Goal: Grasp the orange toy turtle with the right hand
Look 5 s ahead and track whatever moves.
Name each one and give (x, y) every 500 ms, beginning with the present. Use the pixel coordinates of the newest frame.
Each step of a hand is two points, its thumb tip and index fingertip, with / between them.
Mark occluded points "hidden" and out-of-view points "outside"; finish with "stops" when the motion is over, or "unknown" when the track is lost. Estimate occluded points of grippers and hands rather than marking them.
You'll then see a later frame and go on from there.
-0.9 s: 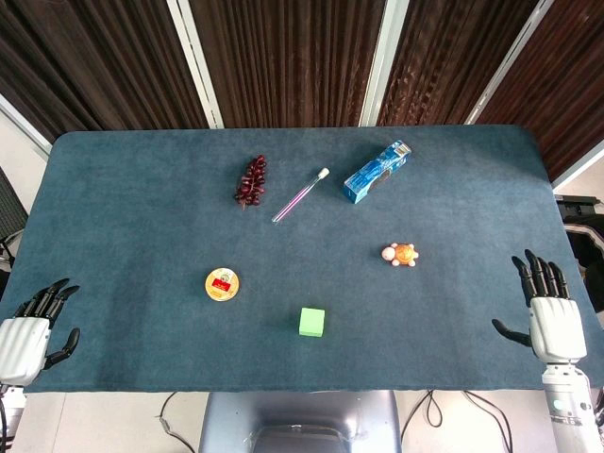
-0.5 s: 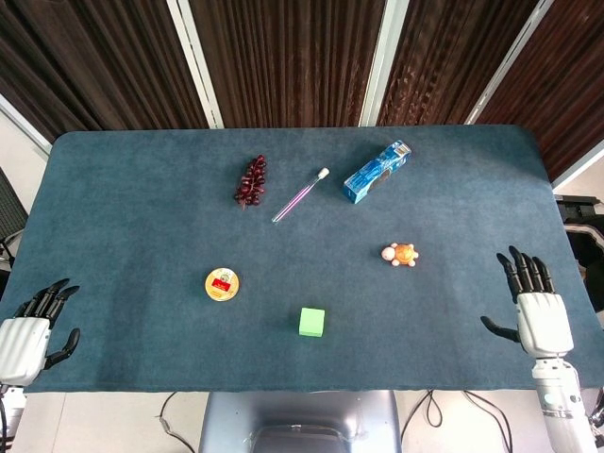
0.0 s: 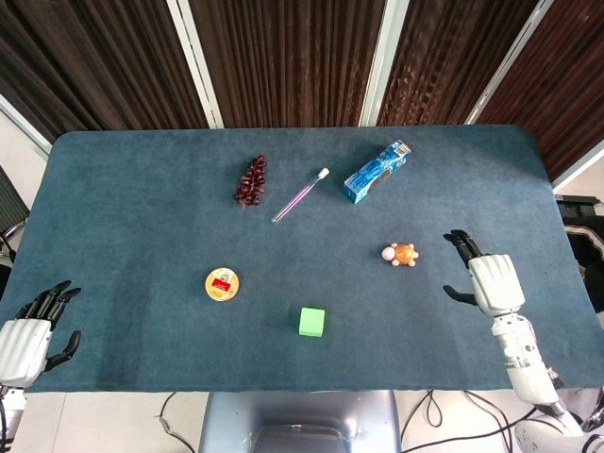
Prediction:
right hand: (444, 287)/(444, 236) (423, 275)/(422, 237) (409, 267)/(408, 240) (401, 262)/(401, 243) (402, 258)/(402, 243) (403, 258)/(403, 245) (404, 271)/(404, 229) (401, 273)/(402, 232) (396, 267)/(398, 243) (396, 264)/(404, 252) (399, 267)/(402, 251)

